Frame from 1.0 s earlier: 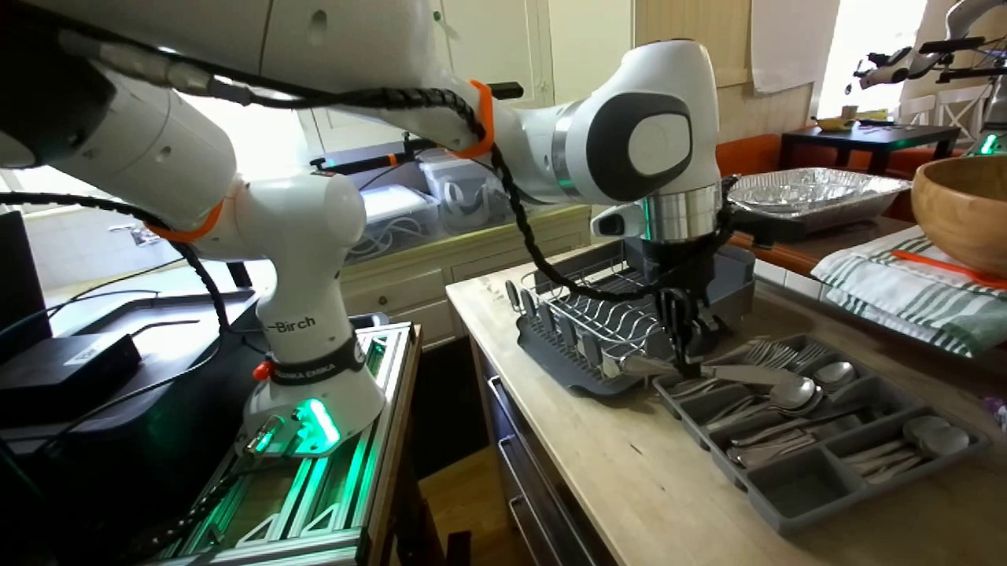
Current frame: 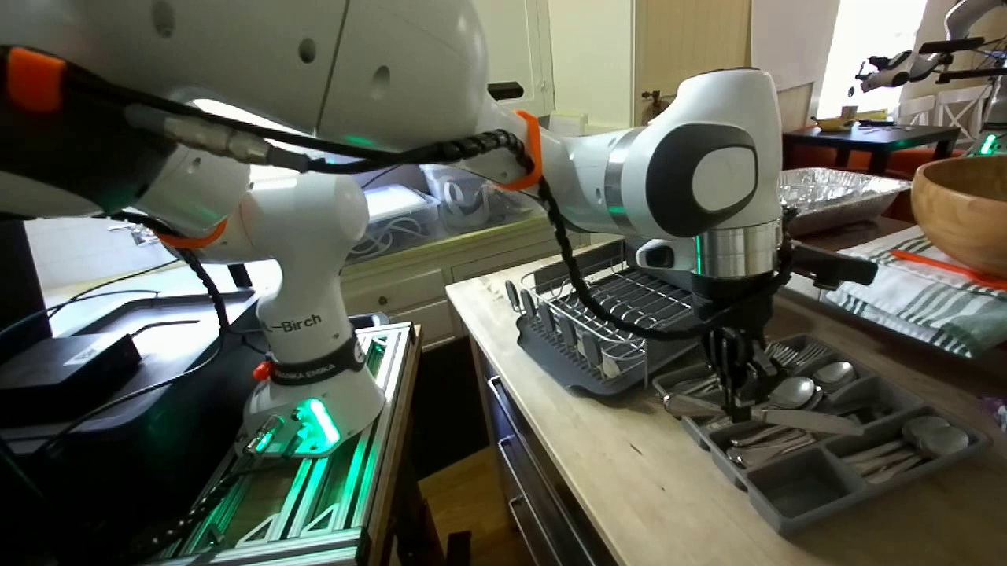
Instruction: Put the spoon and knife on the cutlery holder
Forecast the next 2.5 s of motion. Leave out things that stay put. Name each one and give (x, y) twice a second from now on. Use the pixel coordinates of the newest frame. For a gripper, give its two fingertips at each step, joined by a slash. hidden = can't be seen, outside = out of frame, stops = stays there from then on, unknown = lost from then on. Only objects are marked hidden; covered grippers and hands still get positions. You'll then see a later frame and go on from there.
silver table knife: (761, 415) (762, 408) (763, 401) (770, 403) (780, 416) (782, 424)
gripper: (734, 417)/(738, 422) (766, 408)/(770, 411) (749, 398)/(753, 401) (744, 408)/(748, 412) (763, 419)/(767, 423) (742, 409)/(764, 434)

